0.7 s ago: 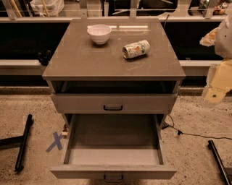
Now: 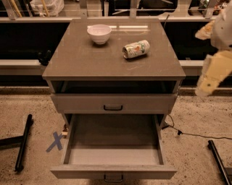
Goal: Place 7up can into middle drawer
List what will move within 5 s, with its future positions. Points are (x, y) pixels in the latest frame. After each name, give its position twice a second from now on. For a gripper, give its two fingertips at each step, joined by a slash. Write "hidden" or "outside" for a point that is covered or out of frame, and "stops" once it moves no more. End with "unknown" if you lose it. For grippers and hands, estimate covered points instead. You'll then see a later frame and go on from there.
7up can: (136, 49) (136, 49) (136, 49) (136, 49) (136, 49) (136, 49) (136, 49) (135, 49) (134, 49) (134, 47) (135, 43)
robot gripper: (200, 95)/(196, 36) (180, 79)/(178, 29) (160, 64)/(160, 23) (156, 63)/(157, 23) (152, 62)/(153, 23) (148, 61)/(150, 24) (143, 62)/(146, 26) (139, 59)/(142, 31) (134, 57)/(137, 36) (132, 54)/(134, 38) (134, 50)/(134, 33)

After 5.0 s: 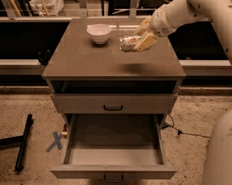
7up can: (135, 43) (136, 52) (136, 61) (139, 75) (141, 98) (143, 114) (142, 121) (140, 130) (137, 132) (133, 133) (131, 134)
robot gripper: (134, 50)/(134, 33) (135, 58)/(135, 42) (135, 66)/(135, 51) (137, 81)/(138, 65) (139, 104)/(140, 88) (141, 119)/(141, 103) (140, 126)/(141, 111) (138, 135)/(140, 120) (134, 136)/(138, 124) (130, 137)/(135, 125) (129, 137)/(134, 126)

